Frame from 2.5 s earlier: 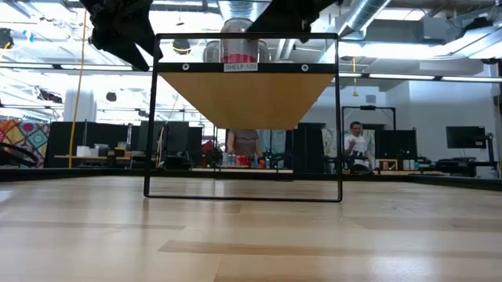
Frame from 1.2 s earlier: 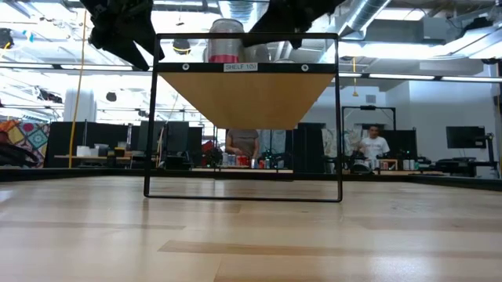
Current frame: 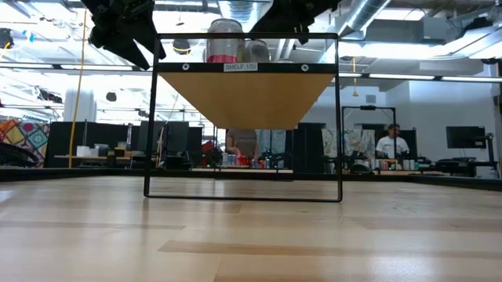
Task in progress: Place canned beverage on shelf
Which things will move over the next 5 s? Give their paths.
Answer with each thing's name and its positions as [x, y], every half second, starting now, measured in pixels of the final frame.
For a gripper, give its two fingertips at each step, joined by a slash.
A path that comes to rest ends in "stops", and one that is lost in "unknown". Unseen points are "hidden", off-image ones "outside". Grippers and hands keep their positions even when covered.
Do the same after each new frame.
robot's right gripper: [249, 42]/[249, 42] [248, 40]/[248, 40] [245, 43]/[245, 43] [243, 41]/[243, 41] [237, 44]/[237, 44] [260, 28]/[260, 28] outside outside outside outside outside

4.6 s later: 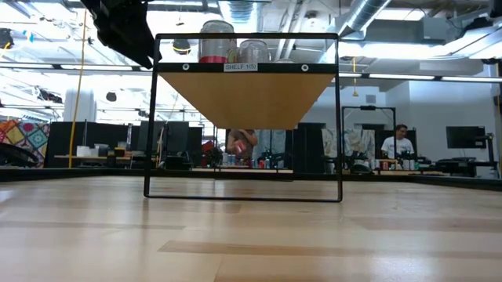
red and white can: hidden hidden hidden [449, 119] [396, 97] [346, 55] [349, 45] [390, 86] [397, 121] [401, 133] [405, 144]
robot's right gripper: outside outside outside [452, 94]/[429, 104] [417, 84]/[386, 89] [369, 45]/[342, 41] [355, 31]/[330, 27] [424, 75]/[384, 76] [435, 113]/[387, 111] [446, 109]/[390, 110] [437, 129]/[378, 130]

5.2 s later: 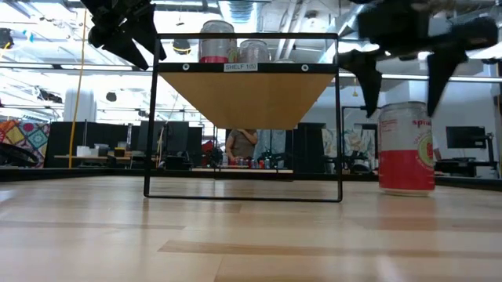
red and white can: [406, 149] [406, 149] [406, 149] [406, 149] [407, 148] [408, 145] [392, 119] [358, 79] [334, 54] [313, 36] [301, 41]
robot's right gripper: [427, 122]/[374, 124] [378, 76]/[388, 88] [390, 99]/[419, 99] [398, 126]/[424, 121] [393, 128]/[415, 126] [398, 126]/[410, 127] [408, 95]/[410, 100] [355, 56]/[359, 63] [341, 35]/[340, 43] [323, 18]/[313, 25] [321, 36]/[307, 41]

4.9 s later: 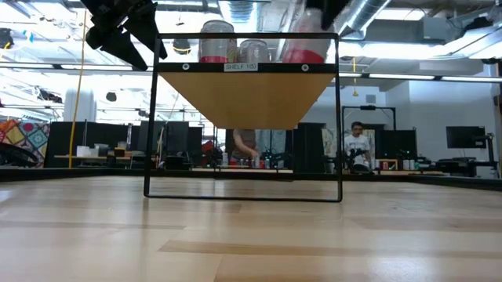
red and white can: [307, 43] [278, 34] [281, 36] [284, 40] [285, 43] [284, 46] [283, 49] [283, 49] [283, 49] [275, 49] [267, 49]
robot's right gripper: [319, 35]/[305, 40] [295, 22]/[282, 26] [296, 22]/[283, 29] [293, 27]/[285, 39] [291, 32]/[284, 44] [292, 32]/[282, 48] [298, 8]/[293, 25] outside [310, 49]/[310, 49] [291, 66]/[291, 66] [292, 51]/[292, 51]

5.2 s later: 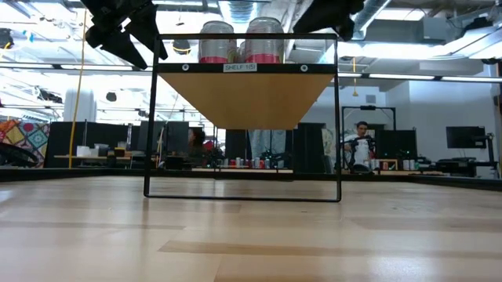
red and white can: [264, 49] [261, 50] [257, 51] [253, 52] stops
robot's right gripper: [293, 38]/[293, 38] [283, 45]/[283, 45] [279, 43]/[279, 43] [274, 45]/[274, 45] [311, 31]/[311, 31] outside/[499, 4] outside outside outside outside outside

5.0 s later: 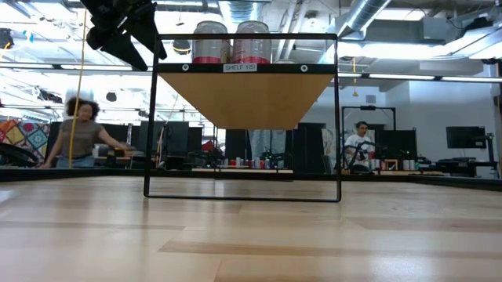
green Sanzo can: hidden hidden hidden [439, 63] [360, 42] [318, 16] [304, 14] [299, 21] [298, 29] [295, 30] [293, 31]
robot's right gripper: outside outside outside [426, 31]/[403, 56] [369, 28]/[353, 43] outside/[310, 4] outside/[291, 1] outside/[287, 5] [321, 6]/[287, 20] [313, 5]/[279, 21] [312, 1]/[278, 19]

